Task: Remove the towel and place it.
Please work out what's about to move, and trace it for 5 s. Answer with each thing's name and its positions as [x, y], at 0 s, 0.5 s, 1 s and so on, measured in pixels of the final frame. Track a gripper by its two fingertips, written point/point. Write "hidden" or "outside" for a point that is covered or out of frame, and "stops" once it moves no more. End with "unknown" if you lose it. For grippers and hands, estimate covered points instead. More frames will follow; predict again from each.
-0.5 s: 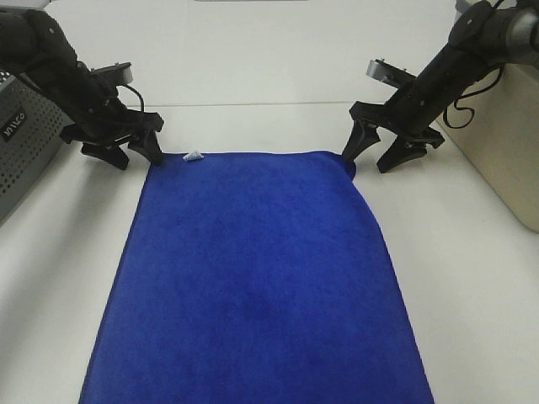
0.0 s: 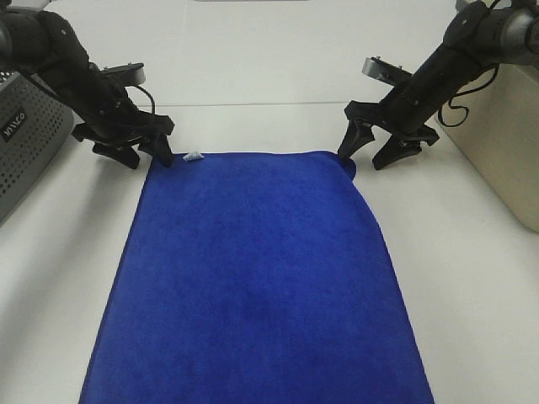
blue towel: [255, 293] [256, 293] [257, 293] [260, 282] [264, 271] [260, 270] [255, 268] [250, 268] stops
left gripper: [169, 165]/[135, 167] [179, 164]/[160, 166] [189, 163]/[184, 165] [197, 133]/[193, 136] [205, 104]/[201, 106] [209, 105]/[206, 108] [213, 108]/[210, 111] [216, 113]/[213, 117] [214, 114]/[211, 118] [213, 114]/[210, 118] [209, 112]/[205, 116]
right gripper: [340, 157]/[376, 168] [343, 161]/[363, 168] [345, 166]/[349, 168] [341, 126]/[345, 130] [337, 87]/[341, 93] [333, 93]/[337, 99] [330, 100]/[333, 105] [327, 106]/[330, 111] stops

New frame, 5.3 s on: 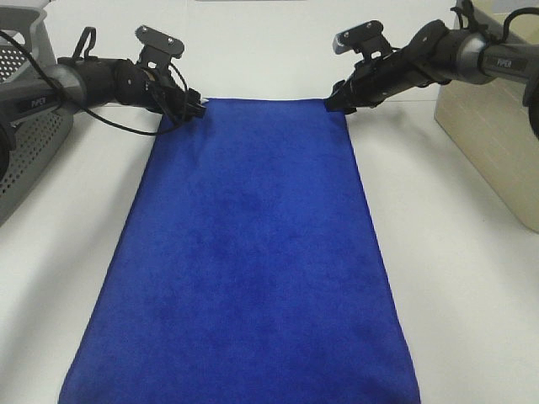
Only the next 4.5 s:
left gripper: [205, 110]/[200, 116] [177, 82]/[172, 87] [109, 8]/[104, 13] outside outside outside outside outside outside outside
right gripper: [324, 104]/[329, 110] [350, 80]/[387, 80] outside outside outside outside outside outside outside outside

